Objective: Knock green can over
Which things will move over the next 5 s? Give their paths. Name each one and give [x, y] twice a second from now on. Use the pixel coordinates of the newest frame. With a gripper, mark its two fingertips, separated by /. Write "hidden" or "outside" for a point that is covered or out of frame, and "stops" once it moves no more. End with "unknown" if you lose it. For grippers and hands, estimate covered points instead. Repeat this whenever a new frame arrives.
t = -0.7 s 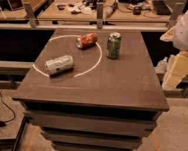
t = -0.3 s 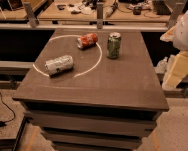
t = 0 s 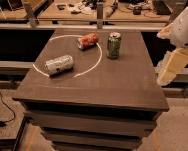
robot gripper: [160, 83]/[158, 35] [147, 64]/[150, 22] [133, 52]/[140, 15] [117, 45]/[127, 14] [108, 45]/[119, 17] [108, 44]/[120, 17] [109, 46]/[123, 19] [110, 48]/[126, 23] [111, 50]/[129, 27] [110, 49]/[126, 29] [108, 46]/[117, 33]

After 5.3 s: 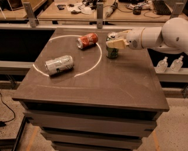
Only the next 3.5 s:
green can: [112, 45] [113, 45] [116, 44] [121, 45] [125, 51] [125, 56] [120, 60] [116, 63]
robot gripper: [107, 44]/[112, 36] [108, 43]/[112, 35] [110, 43]/[114, 35] [113, 45]/[117, 36] [116, 52]/[119, 42] [116, 58]/[118, 47] [112, 63]/[114, 52] [113, 69]/[116, 48]

